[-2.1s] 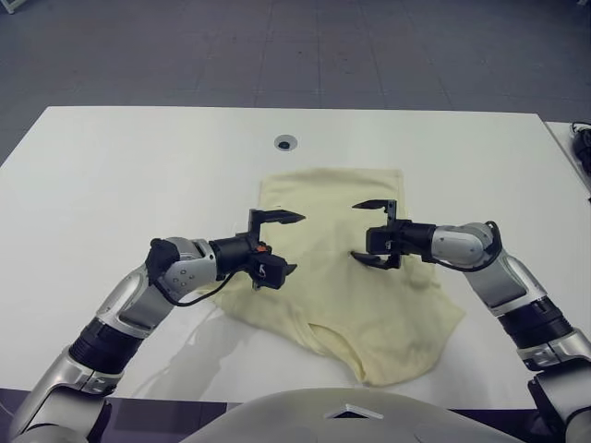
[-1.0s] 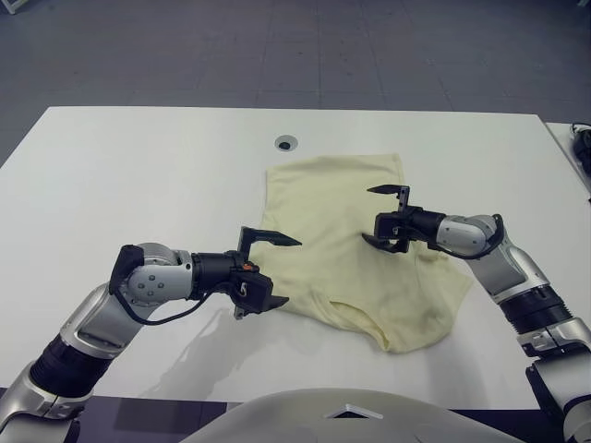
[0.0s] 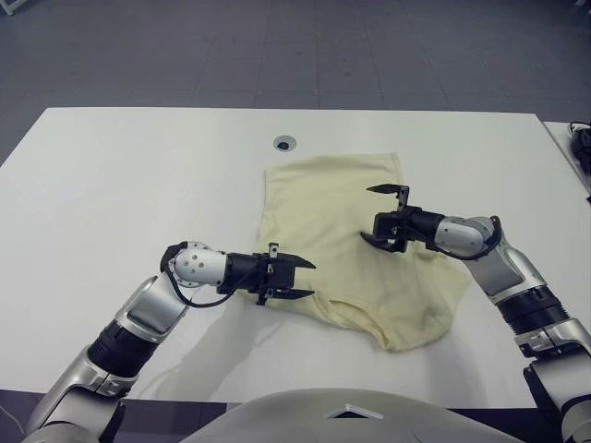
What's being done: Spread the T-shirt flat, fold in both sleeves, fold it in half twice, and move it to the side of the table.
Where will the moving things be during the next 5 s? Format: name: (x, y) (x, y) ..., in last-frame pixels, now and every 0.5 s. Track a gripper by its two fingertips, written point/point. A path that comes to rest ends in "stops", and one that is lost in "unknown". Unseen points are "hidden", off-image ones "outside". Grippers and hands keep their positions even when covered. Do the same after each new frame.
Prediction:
left gripper: (316, 268)/(315, 292) (315, 286)/(314, 289) (314, 289)/(313, 293) (316, 287)/(314, 295) (317, 284)/(315, 298) (317, 289)/(316, 297) (316, 293)/(315, 296) (313, 284)/(312, 292) (320, 276)/(317, 301) (324, 283)/(318, 314) (312, 291)/(312, 306)

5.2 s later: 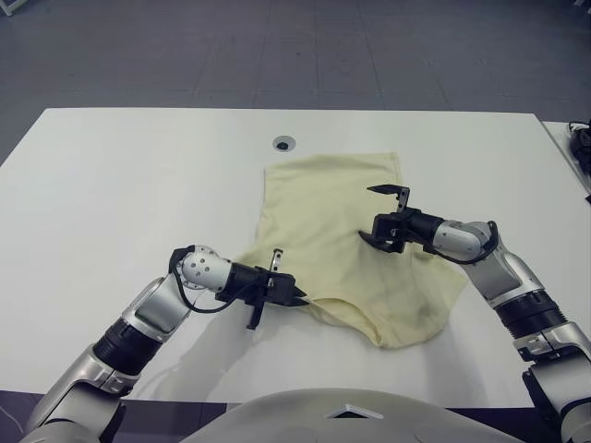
pale yellow T-shirt: (346, 250) (344, 251) (343, 252) (341, 254) (340, 256) (339, 258) (337, 261) (340, 265) (345, 269) (349, 273) (350, 274)
left gripper: (307, 294)/(309, 303) (304, 297)/(305, 305) (300, 299)/(299, 310) (292, 321)/(291, 332) (281, 351)/(280, 356) (285, 321)/(283, 349) (288, 292)/(286, 341) (270, 271)/(281, 318) (246, 252)/(272, 291) (222, 234)/(264, 264) (199, 261)/(229, 250)
right gripper: (367, 188)/(358, 231) (367, 188)/(358, 231) (367, 189)/(358, 231) (367, 190)/(359, 232) (367, 191)/(359, 234) (367, 191)/(359, 234) (367, 192)/(359, 234) (400, 180)/(379, 219) (441, 166)/(404, 200) (482, 151)/(429, 180) (493, 157)/(437, 181)

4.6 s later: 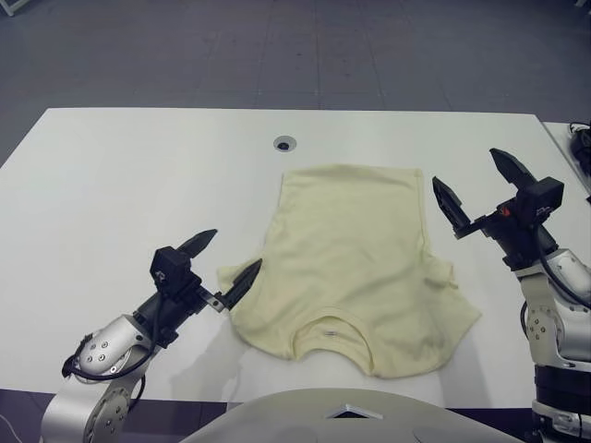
left gripper: (217, 230)/(262, 258) (195, 269)/(221, 247) (227, 269)/(237, 262) (224, 275)/(230, 271) (221, 274)/(225, 271) (231, 269)/(235, 268) (260, 268)/(265, 269) (291, 296)/(295, 299) (296, 301)/(298, 305) (307, 311)/(313, 322) (286, 275)/(296, 298)
right gripper: (490, 149)/(434, 176) (494, 160)/(438, 183) (492, 156)/(435, 181) (490, 154)/(433, 180) (487, 155)/(430, 180) (482, 157)/(426, 183) (478, 159)/(424, 186) (477, 160)/(423, 186) (476, 162)/(422, 188) stops

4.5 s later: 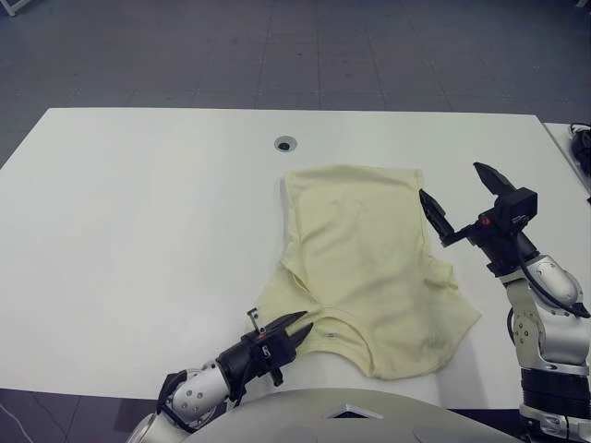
left gripper: (307, 311)/(313, 322) (286, 275)/(296, 298) (264, 238)/(278, 274) (262, 226)/(279, 268) (272, 227)/(288, 270) (284, 217)/(295, 266) (304, 218)/(302, 260) (311, 202)/(308, 240) (226, 158)/(264, 196) (146, 131)/(220, 165) (153, 139)/(224, 172)
right gripper: (474, 162)/(419, 189) (473, 163)/(418, 190) (471, 164)/(418, 190) (471, 164)/(417, 190) (471, 164)/(418, 190) (470, 164)/(417, 190) (467, 165)/(414, 191) (479, 168)/(426, 191) (490, 226)/(450, 252) (488, 288)/(465, 315) (479, 303)/(463, 319)

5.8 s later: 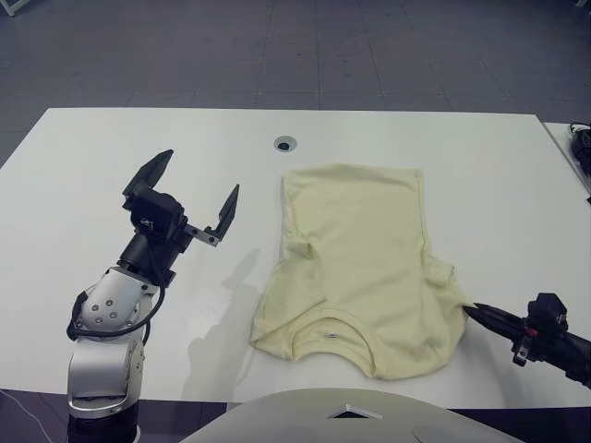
pale yellow T-shirt: (356, 275) (351, 274) (347, 273) (347, 273) (347, 273) (347, 273) (347, 273) (348, 273) (345, 273) (339, 272) (332, 292)
left gripper: (173, 150)/(238, 184) (184, 155)/(248, 190) (196, 165)/(255, 200) (204, 173)/(256, 211) (213, 197)/(237, 244) (253, 276)/(242, 315) (263, 304)/(250, 330) (266, 322)/(257, 334) (255, 325)/(250, 332) (240, 322)/(235, 330) (226, 332)/(223, 341)
right gripper: (473, 303)/(463, 307) (441, 287)/(431, 293) (404, 284)/(396, 292) (402, 265)/(392, 289) (453, 227)/(426, 267) (429, 298)/(429, 341) (414, 319)/(428, 356) (408, 331)/(426, 356) (414, 335)/(429, 351) (418, 333)/(435, 347) (433, 331)/(443, 348)

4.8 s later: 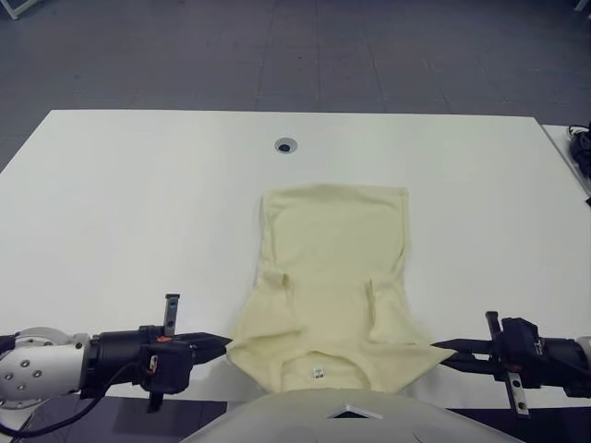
pale yellow T-shirt: (333, 292) (330, 292) (328, 266) (327, 245) (326, 236) (325, 232) (332, 229) (378, 272) (353, 290) (335, 292) (333, 292)
left gripper: (233, 341)/(229, 349) (217, 320)/(213, 329) (235, 234)/(233, 243) (248, 188)/(248, 196) (249, 173)/(252, 179) (208, 142)/(227, 157) (186, 114)/(228, 145) (180, 104)/(231, 143) (194, 104)/(244, 147) (208, 120)/(253, 167) (230, 230)/(242, 285)
right gripper: (431, 344)/(440, 362) (436, 310)/(449, 328) (418, 237)/(426, 251) (399, 192)/(403, 202) (401, 168)/(394, 179) (388, 153)/(370, 183) (379, 162)/(368, 204) (406, 229)/(418, 278) (362, 269)/(380, 319) (356, 212)/(354, 278) (383, 277)/(384, 343)

